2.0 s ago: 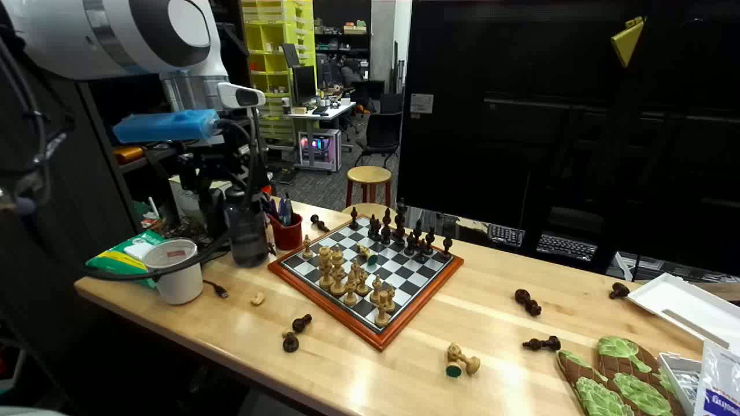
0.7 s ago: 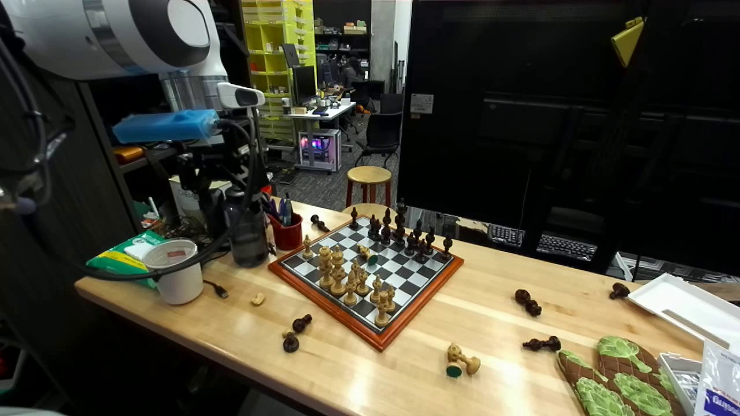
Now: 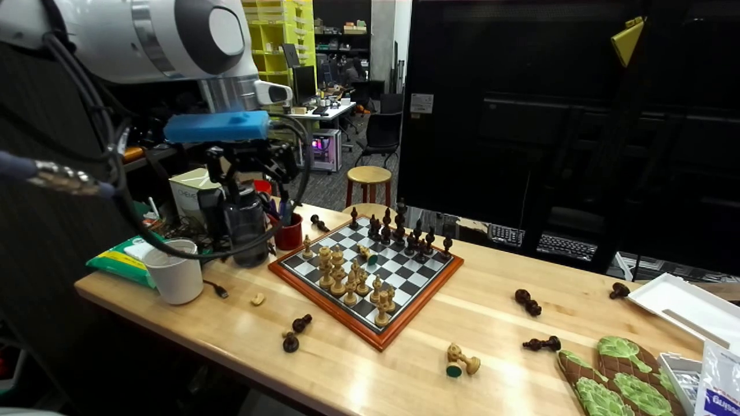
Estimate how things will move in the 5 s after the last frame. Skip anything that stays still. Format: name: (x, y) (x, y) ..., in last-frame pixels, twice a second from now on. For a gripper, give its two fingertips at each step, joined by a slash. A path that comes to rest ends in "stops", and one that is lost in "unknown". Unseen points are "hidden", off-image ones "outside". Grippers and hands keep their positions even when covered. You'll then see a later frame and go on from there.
gripper: (286, 203)/(242, 204) (332, 210)/(290, 210) (334, 208)/(293, 208) (349, 203)/(309, 206) (378, 202)/(345, 208) (382, 201)/(350, 207) (381, 209)/(350, 213) (381, 231)/(352, 234) (376, 230)/(348, 234) stops

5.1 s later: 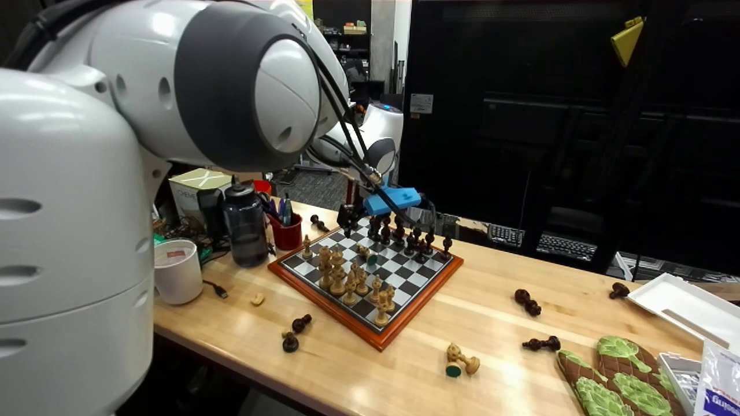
gripper: (375, 229)/(348, 237) (375, 228)/(348, 235) (380, 220)/(353, 226) (374, 219)/(348, 226) (374, 225)/(347, 232) (374, 231)/(348, 238) (374, 232)/(348, 241) (373, 236)/(346, 245) (373, 238)/(347, 248) (370, 238)/(345, 250) (368, 241)/(344, 255)

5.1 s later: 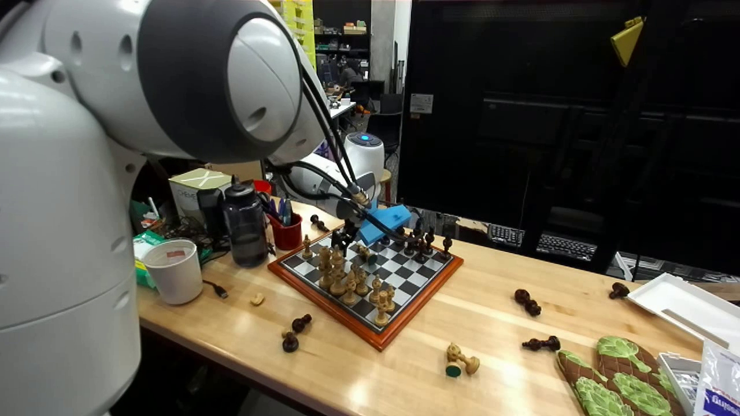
gripper: (368, 241)/(344, 255) (370, 242)/(345, 257) (370, 240)/(345, 256) (369, 245)/(346, 260) (363, 242)/(342, 256) (364, 241)/(345, 255) (364, 242)/(348, 256) (366, 241)/(350, 256) (371, 243)/(353, 258) (371, 248)/(356, 262) (369, 251)/(363, 257)

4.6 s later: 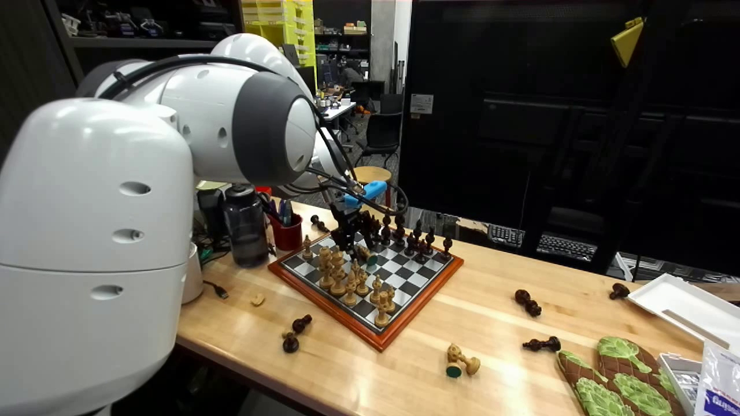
light wooden chess piece: (367, 254) (369, 254) (370, 252) (371, 244) (372, 236) (364, 230) (358, 231) (363, 235) (371, 239) (374, 242) (374, 245)
gripper: (371, 248)/(357, 261) (369, 251)/(364, 256) (369, 249)/(363, 254) (372, 238)/(366, 243) (369, 229)/(363, 234) (362, 224)/(356, 228) (359, 223)/(353, 227) (361, 228)/(355, 234) (365, 231)/(359, 238) (369, 235)/(363, 242) (371, 239)/(365, 245)

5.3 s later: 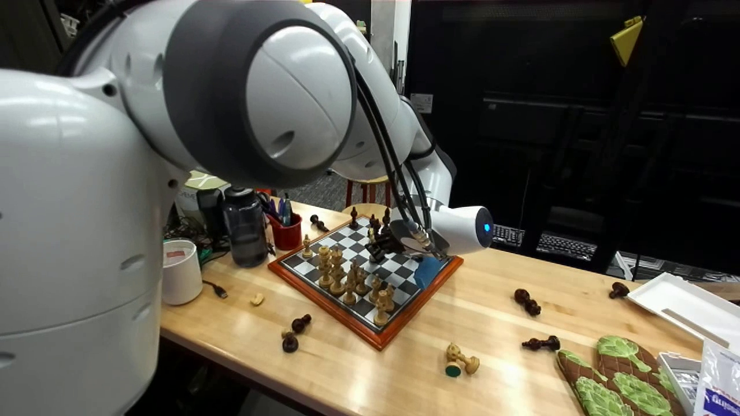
gripper: (372, 241)/(366, 248) (377, 233)/(366, 244) (382, 230)/(364, 250) (378, 231)/(361, 252) (377, 225)/(361, 246) (374, 217)/(361, 236) (380, 202)/(363, 221) (395, 204)/(372, 223) (397, 205)/(374, 223) (400, 204)/(371, 219) (398, 212)/(367, 222)

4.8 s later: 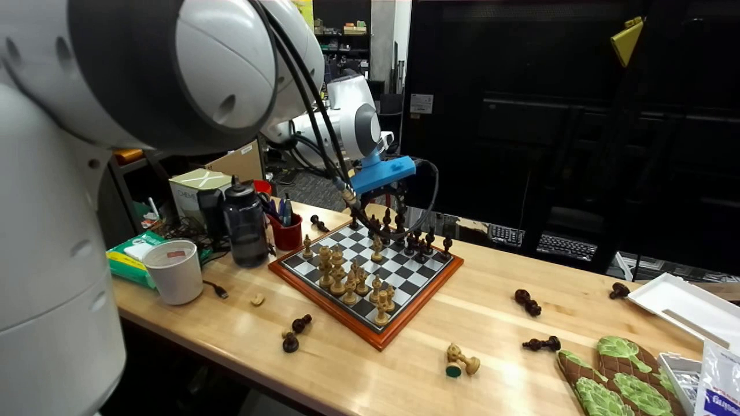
light wooden chess piece: (377, 248) (377, 248) (377, 248) (377, 248) (377, 248) (376, 248) (376, 247) (375, 243) (373, 238) (368, 226) (362, 218)
gripper: (399, 209)/(368, 220) (398, 218)/(366, 226) (398, 222)/(366, 228) (396, 229)/(364, 231) (392, 235)/(361, 234) (392, 241)/(361, 238) (383, 243)/(370, 242) (380, 241)/(371, 240) (380, 235)/(371, 235) (378, 222)/(368, 222) (367, 213)/(357, 213)

